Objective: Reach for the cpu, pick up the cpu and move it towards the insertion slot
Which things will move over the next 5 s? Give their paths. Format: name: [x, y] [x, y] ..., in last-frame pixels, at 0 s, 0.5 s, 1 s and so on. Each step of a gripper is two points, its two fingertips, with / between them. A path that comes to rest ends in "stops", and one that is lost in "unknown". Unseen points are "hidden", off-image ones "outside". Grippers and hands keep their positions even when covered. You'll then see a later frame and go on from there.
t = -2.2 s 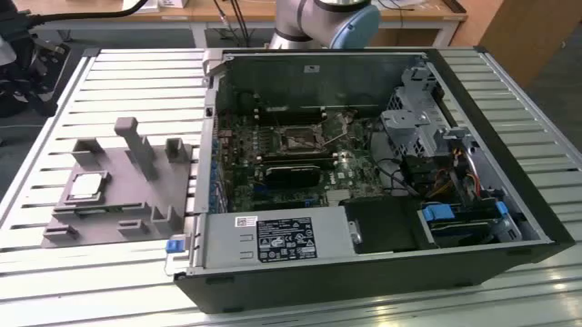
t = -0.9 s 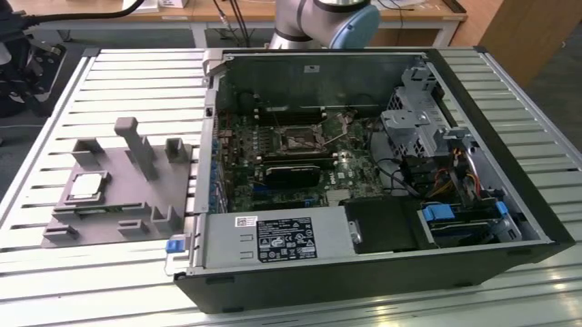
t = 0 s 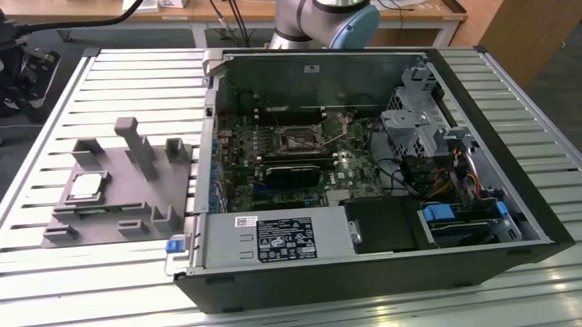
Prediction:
black two-finger gripper: [0, 124]/[41, 119] [0, 128]/[51, 124] [1, 133]/[61, 128] [6, 137]/[67, 132] [12, 141]/[73, 136] [17, 144]/[78, 139] [22, 148]/[83, 144] [26, 153]/[85, 148] [30, 157]/[88, 153] [33, 161]/[90, 157] [35, 164]/[93, 161]

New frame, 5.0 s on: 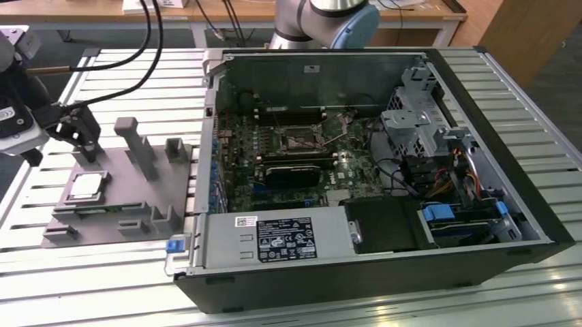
black two-finger gripper: [35, 164]/[93, 161] [38, 168]/[94, 164] [41, 172]/[96, 168] [44, 175]/[99, 171] [47, 178]/[101, 175] [50, 181]/[103, 178] [53, 184]/[104, 181] [56, 187]/[105, 183] [59, 189]/[105, 185] [62, 190]/[105, 187] [64, 191]/[105, 188]

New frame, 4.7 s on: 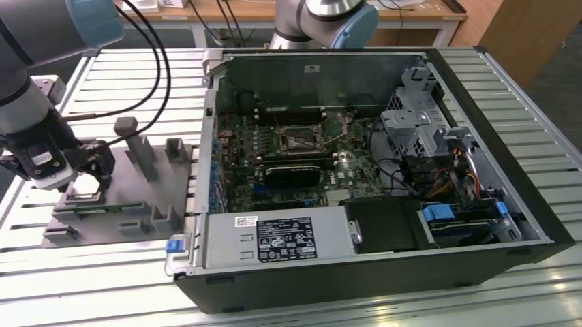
square silver CPU: [86, 185] [86, 185] [86, 185] [86, 185] [86, 185] [85, 184] [84, 183] [82, 182] [81, 181] [79, 179] [77, 177]
black two-finger gripper: [64, 191]/[105, 188] [65, 191]/[105, 189] [66, 192]/[104, 189] [68, 192]/[104, 189] [69, 192]/[103, 188] [69, 192]/[102, 188] [68, 190]/[101, 187] [67, 189]/[100, 185] [65, 187]/[99, 183] [63, 185]/[97, 181] [61, 182]/[95, 179]

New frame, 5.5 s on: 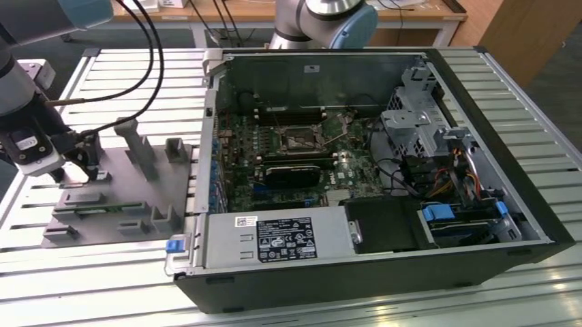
square silver CPU: [75, 174] [73, 172] [71, 170] [69, 168] [67, 166] [65, 164] [62, 160] [58, 155] [54, 150] [49, 145] [45, 139]
black two-finger gripper: [59, 180]/[94, 177] [57, 178]/[92, 175] [56, 176]/[91, 173] [54, 174]/[90, 171] [52, 172]/[88, 169] [50, 170]/[86, 167] [46, 166]/[84, 163] [42, 161]/[80, 159] [38, 156]/[77, 154] [33, 150]/[73, 148] [28, 145]/[69, 142]

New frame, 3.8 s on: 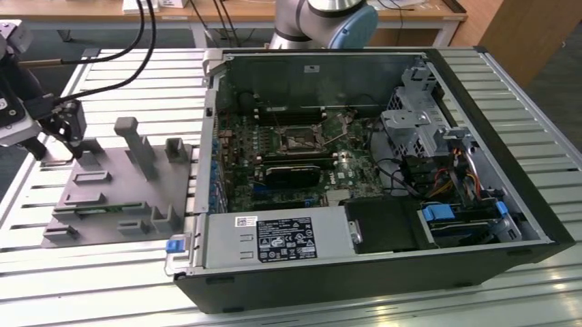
square silver CPU: [55, 153] [51, 147] [46, 141] [42, 136] [36, 128] [28, 118] [19, 108] [10, 98] [14, 92] [24, 89] [37, 88]
black two-finger gripper: [40, 158]/[78, 156] [35, 152]/[74, 150] [30, 147]/[70, 144] [26, 141]/[66, 139] [18, 134]/[60, 131] [10, 124]/[53, 121] [3, 114]/[45, 111] [0, 104]/[36, 102] [0, 98]/[40, 96] [5, 94]/[50, 93] [18, 94]/[64, 93]

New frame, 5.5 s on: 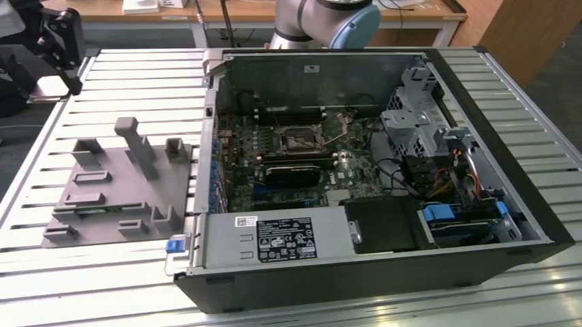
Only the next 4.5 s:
square silver CPU: [49, 88] [63, 87] [78, 87] [92, 86] [100, 86] [111, 86] [123, 85] [136, 85] [154, 84] [169, 84]
black two-finger gripper: [29, 94]/[76, 93] [44, 94]/[90, 92] [59, 93]/[104, 91] [73, 93]/[117, 91] [81, 93]/[125, 91] [92, 93]/[135, 90] [105, 92]/[147, 90] [118, 92]/[159, 90] [135, 92]/[176, 89] [150, 92]/[190, 89]

